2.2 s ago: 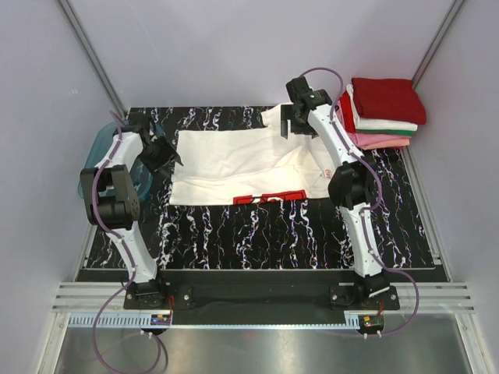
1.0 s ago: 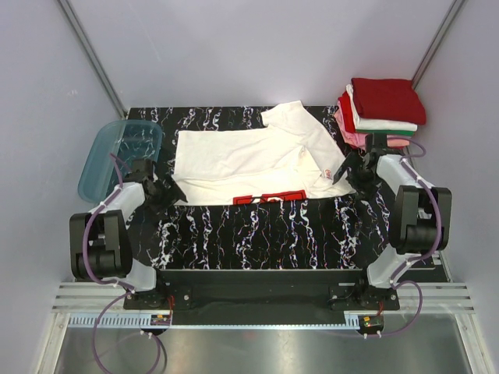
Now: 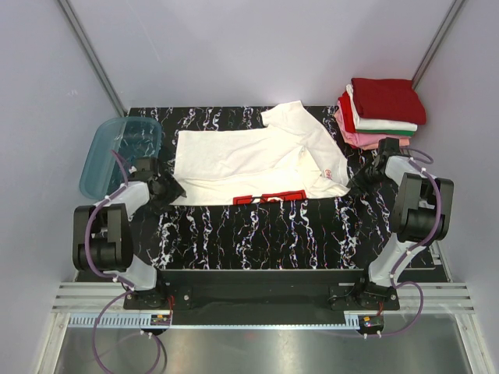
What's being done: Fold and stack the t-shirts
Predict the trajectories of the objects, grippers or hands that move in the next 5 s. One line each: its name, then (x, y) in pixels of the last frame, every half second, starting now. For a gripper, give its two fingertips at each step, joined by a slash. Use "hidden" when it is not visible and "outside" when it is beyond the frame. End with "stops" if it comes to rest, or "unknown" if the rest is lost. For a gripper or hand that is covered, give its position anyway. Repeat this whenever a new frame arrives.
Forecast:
white t-shirt with red print: (264, 162) (267, 171) (271, 181) stops
robot's left gripper: (171, 208)/(185, 196) (177, 201)/(177, 200) (175, 222)/(176, 221) (180, 199)/(194, 191) (197, 208)/(208, 205) (180, 204)/(192, 203) (175, 202)/(188, 201) stops
robot's right gripper: (345, 188)/(348, 190) (349, 194)/(349, 194) (364, 222)/(364, 222) (365, 186)/(380, 205) (315, 188)/(322, 191) (312, 170)/(312, 170) (306, 147)/(328, 152) (307, 176)/(327, 178) (307, 183)/(326, 182) (315, 180)/(320, 179) (308, 184)/(320, 182)

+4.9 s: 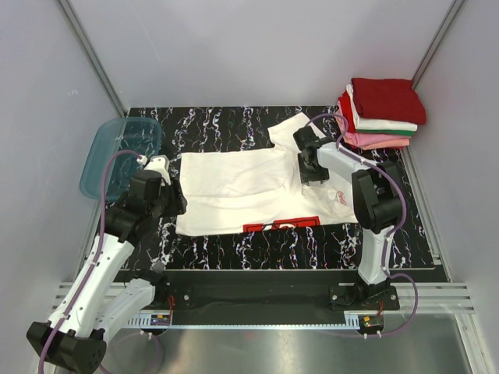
robot's left gripper: (171, 202)/(185, 201) (171, 202)/(185, 201) (171, 202)/(185, 201) (171, 202)/(185, 201) (171, 202)/(186, 201) (171, 202)/(186, 201) (171, 202)/(186, 201) (171, 202)/(186, 201) (171, 203)/(187, 202) (178, 206)/(201, 200) (174, 235)/(197, 224)
robot's right gripper: (309, 184)/(321, 182) (304, 185)/(316, 183) (309, 184)/(313, 183) (309, 185)/(312, 185) (309, 187)/(309, 187) (314, 185)/(314, 185) (320, 155)/(320, 155) (325, 149)/(325, 149) (323, 142)/(336, 140) (326, 161)/(350, 164) (341, 212)/(359, 227)

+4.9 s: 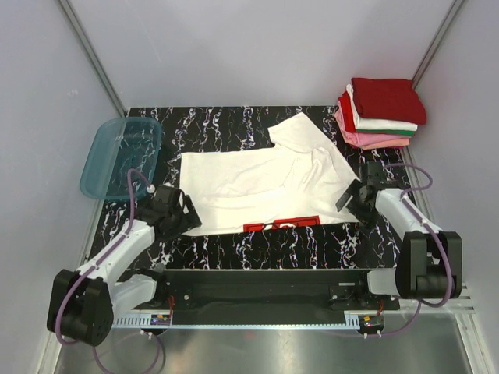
white t-shirt with red print: (273, 184) (273, 184) (274, 185) (276, 202) stops
robot's left gripper: (176, 234)/(198, 223) (177, 232)/(192, 223) (181, 221)/(181, 220) (168, 241)/(189, 224) (155, 205)/(183, 198) (145, 204)/(174, 197) (145, 204)/(174, 197) (143, 204)/(172, 196) (142, 204)/(170, 195) (174, 163)/(196, 156) (183, 173)/(201, 166)
robot's right gripper: (340, 210)/(359, 224) (350, 216)/(354, 220) (363, 213)/(363, 213) (369, 205)/(383, 231) (327, 122)/(346, 134) (308, 118)/(326, 123) (304, 125)/(318, 128) (307, 129)/(307, 129) (307, 133)/(307, 133) (315, 119)/(315, 119) (316, 136)/(316, 136)

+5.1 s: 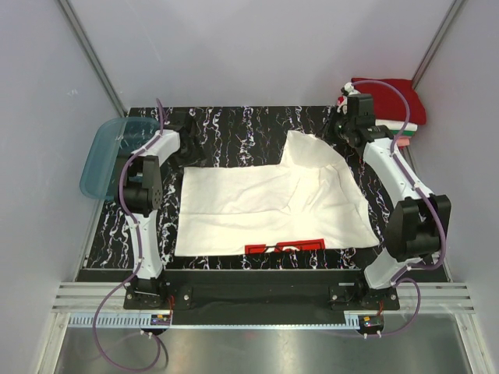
white t-shirt with red print: (276, 203) (276, 203) (276, 205) (275, 213) (275, 221) (275, 224) (275, 224) (269, 211) (261, 201) stops
robot's left gripper: (183, 172)/(201, 165) (191, 169)/(192, 168) (188, 175)/(189, 175) (181, 179)/(181, 179) (183, 191)/(183, 191) (173, 218)/(189, 213) (181, 206)/(202, 199) (199, 216)/(218, 214) (238, 258)/(257, 256) (221, 227)/(247, 227) (168, 210)/(196, 208)
robot's right gripper: (317, 135)/(317, 135) (318, 139)/(318, 139) (327, 142)/(327, 142) (341, 171)/(341, 171) (353, 189)/(353, 189) (362, 208)/(370, 218) (340, 205)/(353, 222) (317, 198)/(331, 212) (268, 134)/(281, 143) (267, 134)/(281, 142) (249, 134)/(262, 136)

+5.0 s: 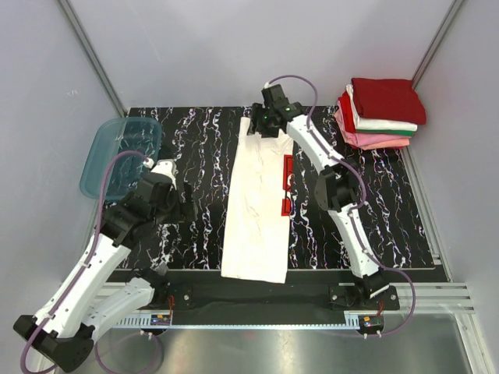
robot's left gripper: (168, 210)/(196, 209) (169, 205)/(196, 205) (166, 204)/(193, 203) (166, 205)/(194, 203) (187, 218)/(211, 216) (203, 241)/(224, 239) (207, 243)/(227, 240) (213, 239)/(232, 236) (210, 241)/(231, 238) (215, 255)/(232, 252) (223, 265)/(236, 262)
robot's right gripper: (249, 134)/(262, 136) (258, 151)/(265, 151) (267, 153)/(267, 153) (278, 165)/(288, 166) (283, 180)/(297, 185) (275, 191)/(284, 194) (261, 138)/(263, 139) (291, 170)/(294, 172) (293, 174)/(307, 182) (282, 261)/(298, 266) (274, 275)/(289, 280)

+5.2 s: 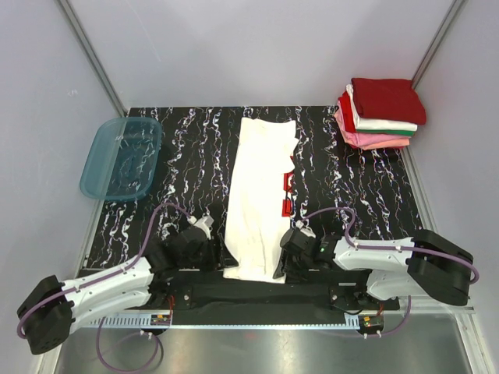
white t-shirt with red print: (260, 199) (261, 199) (263, 198) (265, 188) (265, 175) stops
robot's left gripper: (224, 267)/(237, 264) (226, 280)/(226, 280) (228, 279)/(228, 279) (233, 252)/(233, 252) (230, 194)/(230, 194) (233, 176)/(234, 176) (229, 168)/(245, 166) (225, 169)/(242, 165) (246, 164)/(261, 160) (232, 178)/(248, 175) (238, 216)/(251, 213)
robot's right gripper: (274, 276)/(285, 280) (283, 277)/(283, 277) (293, 275)/(293, 275) (291, 245)/(291, 245) (293, 185)/(293, 185) (292, 176)/(292, 176) (284, 169)/(297, 174) (282, 171)/(296, 178) (277, 167)/(287, 174) (281, 181)/(289, 187) (283, 208)/(288, 212)

